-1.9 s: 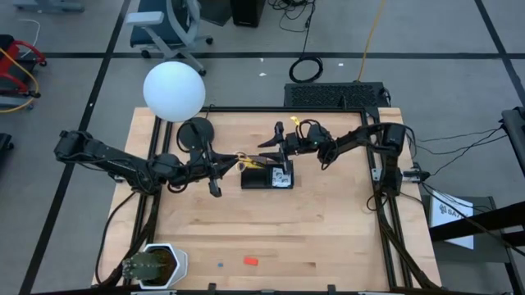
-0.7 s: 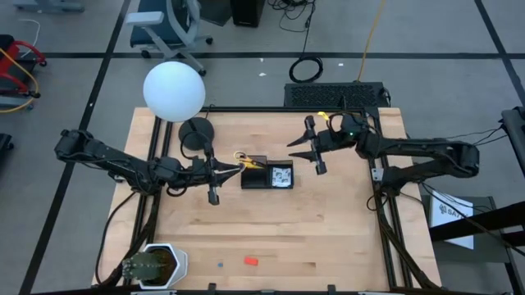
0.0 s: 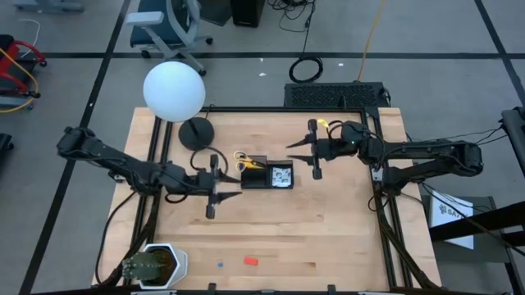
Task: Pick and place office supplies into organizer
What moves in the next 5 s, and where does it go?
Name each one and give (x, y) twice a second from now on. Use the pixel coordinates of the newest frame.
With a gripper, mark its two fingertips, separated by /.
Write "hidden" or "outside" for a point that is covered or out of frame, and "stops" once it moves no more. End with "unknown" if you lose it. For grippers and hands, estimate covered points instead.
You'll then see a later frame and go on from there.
robot's left gripper: (243, 182)/(243, 192) (249, 200)/(248, 215) (245, 220)/(245, 235) (236, 226)/(233, 240) (230, 228)/(225, 243) (229, 235)/(236, 245) (219, 254)/(228, 262) (213, 246)/(223, 255) (223, 257)/(235, 263) (221, 265)/(233, 269) (217, 265)/(230, 266)

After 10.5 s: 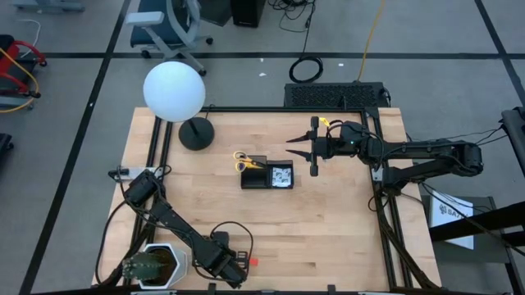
robot's left gripper: (223, 258)/(228, 258) (224, 258)/(227, 258) (227, 253)/(229, 253) (235, 245)/(236, 245) (244, 241)/(246, 242) (263, 230)/(265, 231) (270, 232)/(272, 233) (280, 227)/(282, 227) (286, 224)/(288, 224) (284, 225)/(286, 225) (277, 219)/(279, 218)

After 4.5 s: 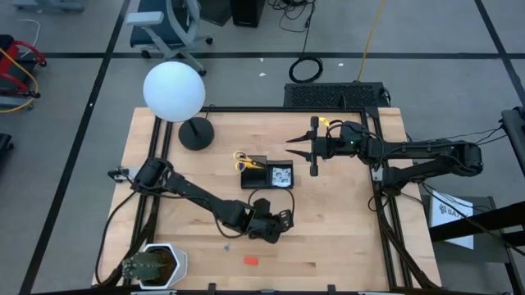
robot's left gripper: (284, 225)/(286, 225) (277, 219)/(279, 218) (267, 213)/(269, 212) (240, 225)/(243, 225) (237, 225)/(241, 225) (237, 224)/(240, 228) (240, 220)/(242, 223) (233, 232)/(235, 236) (226, 244)/(228, 247) (220, 251)/(223, 254) (226, 244)/(229, 247)

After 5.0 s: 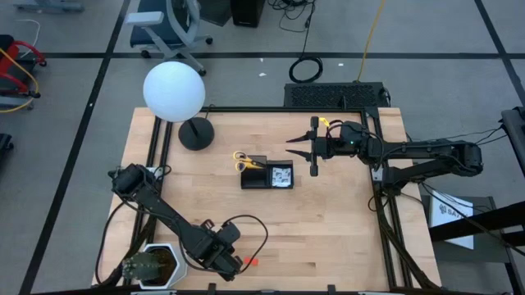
robot's left gripper: (226, 244)/(229, 247) (229, 241)/(231, 244) (232, 245)/(235, 248) (230, 247)/(233, 250) (231, 250)/(234, 254) (231, 251)/(234, 254) (231, 249)/(236, 255) (229, 246)/(237, 257) (228, 251)/(236, 263) (222, 245)/(231, 256) (216, 247)/(225, 257)

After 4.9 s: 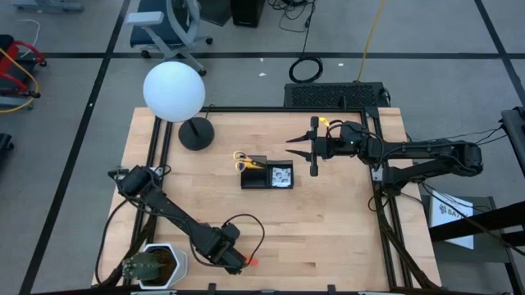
robot's left gripper: (217, 245)/(226, 255) (220, 247)/(228, 257) (224, 242)/(233, 252) (223, 243)/(232, 253) (227, 247)/(229, 250) (227, 248)/(227, 248) (231, 246)/(231, 246) (240, 231)/(240, 231) (237, 241)/(238, 243) (235, 244)/(234, 252) (233, 245)/(225, 255)

